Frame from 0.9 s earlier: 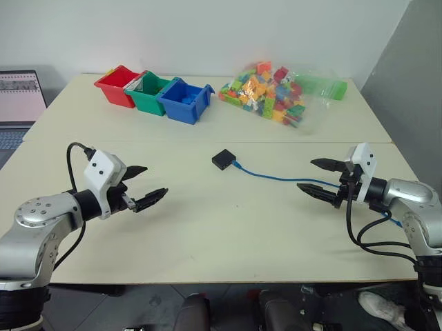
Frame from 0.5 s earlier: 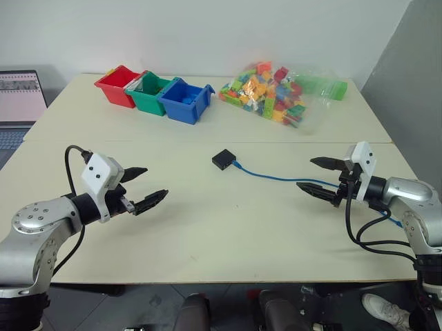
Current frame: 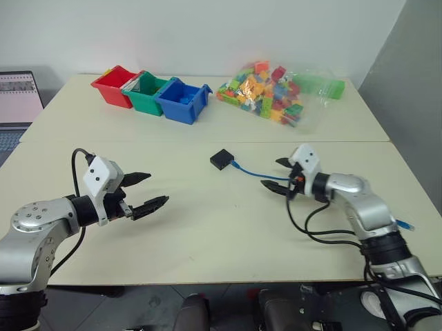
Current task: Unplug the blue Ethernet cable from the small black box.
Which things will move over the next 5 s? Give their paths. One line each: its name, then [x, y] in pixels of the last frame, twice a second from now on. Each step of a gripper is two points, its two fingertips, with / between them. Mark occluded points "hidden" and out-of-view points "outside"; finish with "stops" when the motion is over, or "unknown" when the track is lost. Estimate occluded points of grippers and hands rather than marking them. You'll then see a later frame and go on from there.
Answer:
small black box: [222, 159] [221, 159] [213, 160] [200, 171] [194, 176] [189, 179] [192, 188] [196, 197] stops
blue Ethernet cable: [325, 183] [324, 183] [319, 182] [309, 181] [303, 183] [298, 183] [298, 186] [301, 196] stops
left gripper: [151, 174]/[169, 197] [165, 185]/[179, 208] [167, 181]/[179, 199] [173, 177]/[182, 188] [183, 178]/[189, 184] [191, 179]/[195, 181] [194, 189]/[198, 191] [198, 199]/[202, 202] stops
right gripper: [276, 161]/[260, 181] [241, 160]/[227, 172] [230, 158]/[223, 167] [215, 164]/[214, 169] [210, 165]/[210, 172] [206, 165]/[207, 173] [207, 168]/[209, 184] [221, 183]/[219, 197] [215, 181]/[212, 192] stops

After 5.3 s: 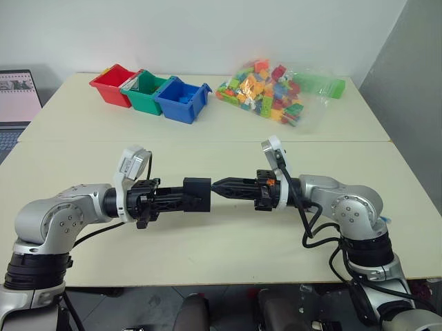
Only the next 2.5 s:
small black box: [197, 194] [186, 194] [175, 171] [168, 151] [162, 163] [162, 169]
blue Ethernet cable: [303, 194] [322, 193] [356, 186] [380, 180] stops
left gripper: [198, 197]/[202, 199] [188, 196]/[191, 198] [177, 172]/[181, 174] [169, 151]/[176, 153] [157, 158]/[173, 162] [142, 168]/[166, 176]
right gripper: [212, 184]/[211, 188] [239, 177]/[238, 180] [262, 157]/[256, 164] [266, 145]/[256, 158] [241, 161]/[232, 178] [242, 161]/[233, 177]

